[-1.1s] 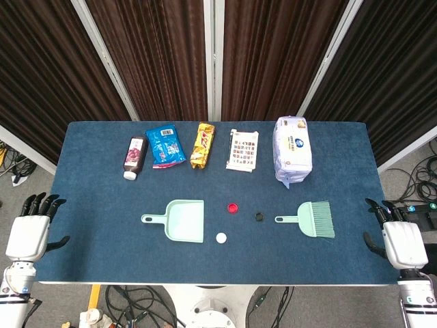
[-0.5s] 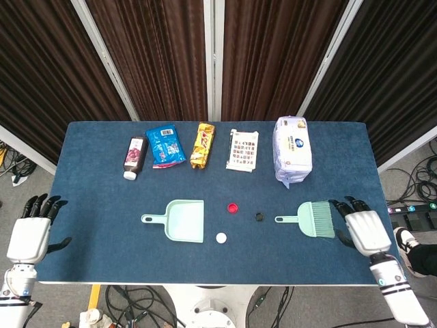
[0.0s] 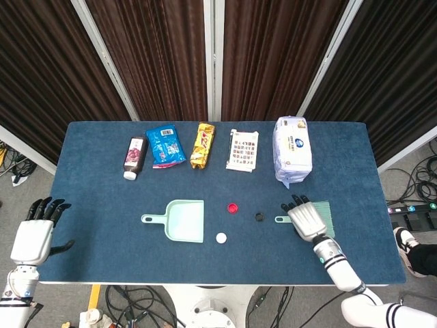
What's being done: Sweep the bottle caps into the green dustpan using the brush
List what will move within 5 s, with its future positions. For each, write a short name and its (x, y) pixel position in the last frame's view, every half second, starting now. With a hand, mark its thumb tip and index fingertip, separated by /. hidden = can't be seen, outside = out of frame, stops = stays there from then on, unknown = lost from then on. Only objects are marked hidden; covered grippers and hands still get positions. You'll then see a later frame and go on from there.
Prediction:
green hand brush: (309, 219) (309, 219) (309, 219) (311, 217) (310, 185) (308, 184) (306, 192) (299, 201) (279, 209) (246, 214) (216, 220)
left robot hand: (74, 241)/(71, 204) (74, 243)/(71, 206) (74, 243)/(71, 206) (82, 233)/(82, 197) (126, 230)/(130, 202) (147, 228)/(152, 205) (153, 227)/(157, 207) (155, 226)/(159, 208) (156, 224)/(160, 205) stops
right robot hand: (294, 228)/(281, 205) (289, 223)/(280, 206) (289, 223)/(281, 208) (290, 219)/(283, 204) (291, 192)/(286, 175) (291, 191)/(286, 173) (290, 198)/(285, 180) (286, 205)/(280, 187) (271, 213)/(264, 194) (234, 217)/(228, 200) (204, 223)/(198, 208)

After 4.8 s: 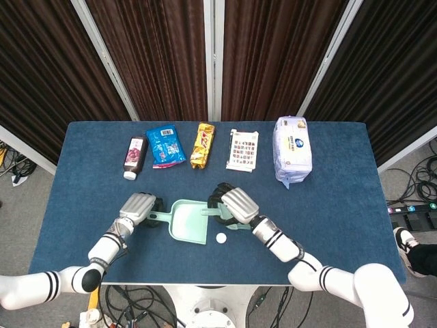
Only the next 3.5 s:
green hand brush: (229, 215) (197, 228) (205, 233) (202, 234) (187, 227) (206, 216) (252, 212) (272, 217)
green dustpan: (184, 221) (184, 223) (184, 227) (185, 230) (189, 229) (190, 224) (190, 218) (191, 217)
white bottle cap: (221, 238) (216, 242) hidden hidden hidden hidden (188, 229) (187, 228)
left robot hand: (158, 224)/(162, 206) (158, 225)/(163, 207) (159, 228)/(164, 210) (160, 231)/(166, 212) (163, 230)/(168, 211) (163, 226)/(169, 207) (160, 218)/(168, 196) (155, 213)/(167, 187)
right robot hand: (215, 218)/(210, 202) (187, 232)/(180, 219) (194, 236)/(188, 223) (191, 237)/(186, 223) (175, 231)/(172, 215) (194, 221)/(190, 204) (242, 216)/(234, 201) (262, 222)/(250, 206)

